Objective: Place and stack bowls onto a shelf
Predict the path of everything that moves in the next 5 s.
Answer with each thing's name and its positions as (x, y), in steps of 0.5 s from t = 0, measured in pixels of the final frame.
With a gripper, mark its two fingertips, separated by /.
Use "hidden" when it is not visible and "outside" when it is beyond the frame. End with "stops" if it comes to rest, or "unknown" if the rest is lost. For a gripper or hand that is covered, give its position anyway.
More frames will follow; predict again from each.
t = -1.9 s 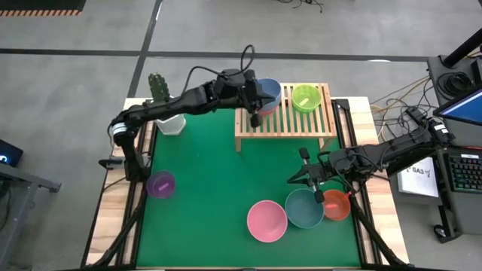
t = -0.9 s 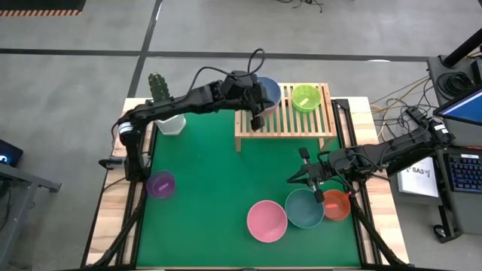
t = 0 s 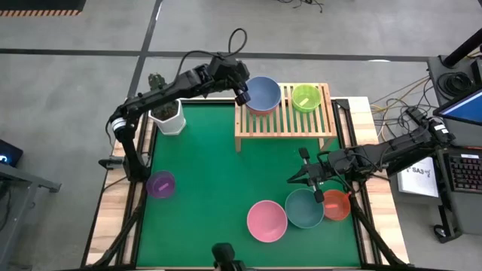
robot's left gripper: (248, 78)/(248, 78) (243, 79)/(243, 79) (243, 79)/(243, 79) (245, 79)/(245, 79) (245, 85)/(245, 85) (247, 96)/(247, 96) (237, 152)/(237, 152) (223, 162)/(223, 162) stops
robot's right gripper: (287, 182)/(287, 182) (287, 182)/(287, 182) (287, 182)/(287, 182) (286, 181)/(286, 181) (286, 180)/(286, 180) (286, 180)/(286, 180) (280, 189)/(280, 189) (298, 193)/(298, 193) (291, 213)/(292, 209) (302, 240)/(303, 231) (300, 230)/(301, 224)

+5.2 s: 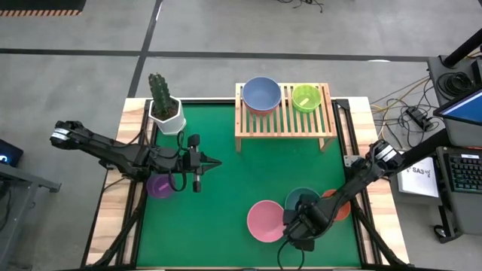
teal bowl: (304, 207) (307, 206) (295, 190) (272, 165) (252, 127) (258, 89) (265, 88) (264, 90) stops
robot's right gripper: (301, 228)/(302, 224) (304, 226)/(304, 226) (298, 208)/(298, 208) (274, 193)/(274, 193) (255, 145)/(255, 145) (264, 109)/(264, 109) (268, 107)/(268, 107) (267, 108)/(266, 107) (267, 106)/(267, 106) (263, 107)/(263, 102) (264, 107)/(264, 100)

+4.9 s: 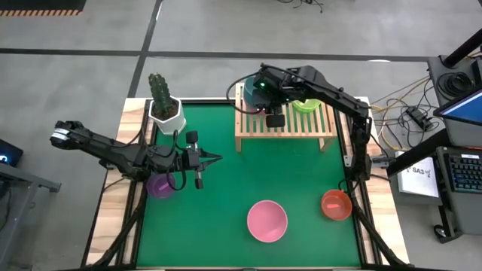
robot's right gripper: (264, 106)/(264, 99) (261, 105)/(261, 99) (241, 90)/(241, 89) (239, 97)/(239, 97) (239, 97)/(239, 97) (238, 100)/(238, 100) (246, 104)/(246, 104) (256, 100)/(256, 100) (262, 97)/(262, 97) (284, 155)/(284, 155) (320, 184)/(320, 184)

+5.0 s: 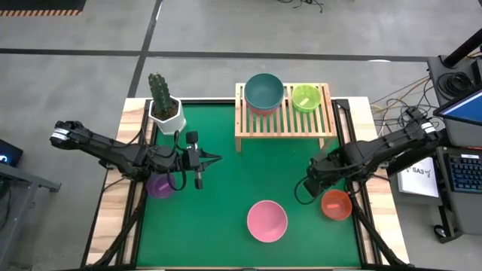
small orange bowl: (336, 205) (335, 202) (334, 200) (330, 199) (302, 191) (294, 144) (306, 104) (309, 90) (307, 92) stops
robot's left gripper: (221, 157)/(221, 157) (221, 157)/(221, 157) (221, 157)/(221, 157) (221, 157)/(221, 157) (221, 157)/(221, 157) (221, 157)/(221, 157) (221, 157)/(221, 157) (221, 157)/(221, 157) (221, 157)/(221, 157) (221, 157)/(221, 157) (215, 133)/(215, 133)
robot's right gripper: (320, 184)/(320, 184) (320, 197)/(327, 194) (317, 203)/(323, 201) (316, 207)/(316, 207) (295, 207)/(295, 207) (294, 150)/(294, 150) (308, 100)/(308, 100) (304, 101)/(304, 101) (301, 100)/(303, 95) (290, 107)/(292, 102) (291, 89)/(292, 86)

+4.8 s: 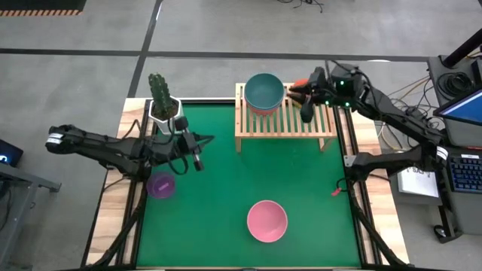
translucent purple bowl: (160, 184) (160, 184) (160, 184) (160, 184) (160, 184) (160, 184) (163, 185) (166, 185) (175, 185) (202, 183) (225, 182)
robot's left gripper: (214, 137)/(214, 137) (221, 142)/(221, 142) (223, 164)/(223, 164) (201, 188)/(201, 188) (181, 190)/(181, 190) (169, 187)/(172, 188) (171, 187)/(176, 190) (178, 189)/(183, 193) (183, 194)/(183, 194) (201, 195)/(201, 195) (227, 200)/(227, 200)
robot's right gripper: (287, 93)/(289, 89) (297, 130)/(297, 128) (303, 146)/(303, 144) (300, 161)/(299, 159) (299, 165)/(298, 163) (298, 167)/(298, 165) (298, 165)/(297, 163) (297, 164)/(297, 162) (296, 165)/(295, 163) (291, 166)/(291, 164) (282, 167)/(281, 164)

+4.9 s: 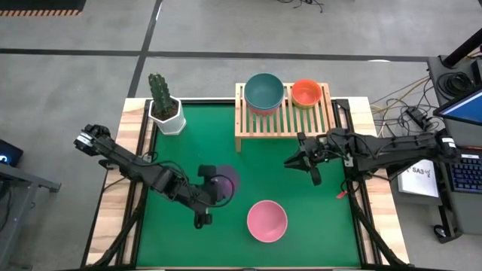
translucent purple bowl: (224, 181) (229, 188) (232, 194) (231, 195) (230, 196) (230, 197) (232, 196) (247, 180) (262, 163) (276, 147) (306, 98)
robot's left gripper: (224, 196)/(224, 196) (229, 208)/(229, 208) (230, 209)/(230, 209) (228, 211)/(228, 211) (227, 211)/(227, 211) (229, 211)/(229, 211) (229, 210)/(229, 210) (230, 203)/(227, 212) (220, 178)/(219, 189) (227, 171)/(225, 183) (229, 168)/(228, 179)
robot's right gripper: (284, 166)/(283, 163) (273, 177)/(270, 169) (253, 190)/(248, 182) (243, 199)/(237, 193) (242, 195)/(236, 189) (240, 195)/(235, 190) (241, 198)/(241, 198) (241, 197)/(241, 197) (247, 191)/(247, 191) (278, 159)/(278, 159) (300, 108)/(300, 108)

